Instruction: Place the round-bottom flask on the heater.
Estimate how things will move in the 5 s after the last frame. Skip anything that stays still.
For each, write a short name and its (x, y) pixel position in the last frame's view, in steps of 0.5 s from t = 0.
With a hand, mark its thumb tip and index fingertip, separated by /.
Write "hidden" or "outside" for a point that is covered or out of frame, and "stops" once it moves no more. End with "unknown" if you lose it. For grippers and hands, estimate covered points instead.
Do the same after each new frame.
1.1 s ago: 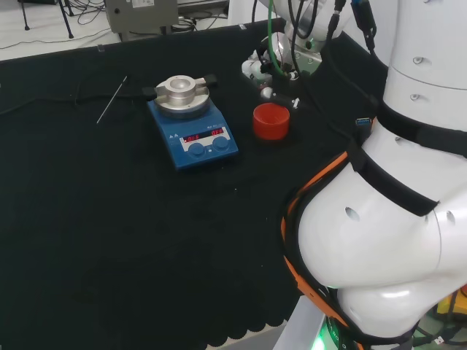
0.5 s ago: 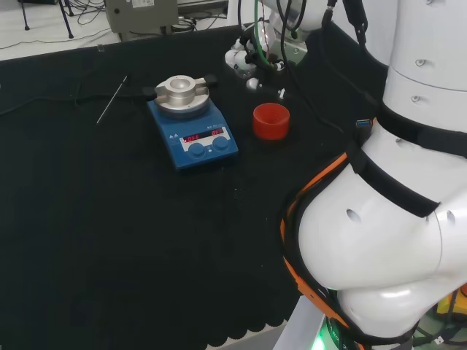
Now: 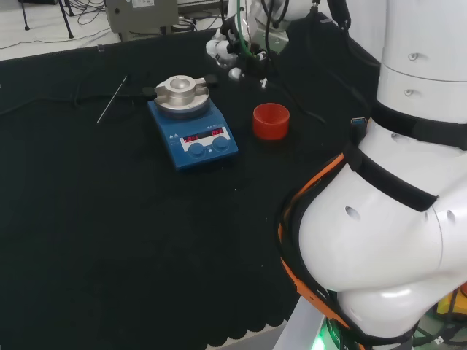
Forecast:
glass round-bottom flask: (223, 57) (199, 59) (193, 64) (186, 69) (181, 73) (179, 78) stops
robot hand: (222, 49)/(212, 47) (198, 51)/(187, 50) (192, 56)/(181, 55) (187, 62)/(175, 60) (183, 66)/(171, 65) (181, 70)/(169, 68) (182, 71)/(171, 70) (185, 74)/(174, 72) (192, 74)/(180, 71) (189, 73)/(177, 71) (186, 72)/(174, 72)

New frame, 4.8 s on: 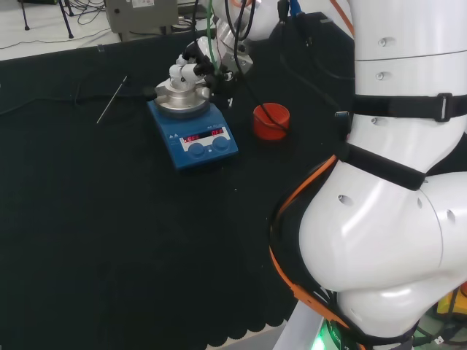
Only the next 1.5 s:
robot's hand: (174, 68) (172, 68) (171, 63) (175, 51)

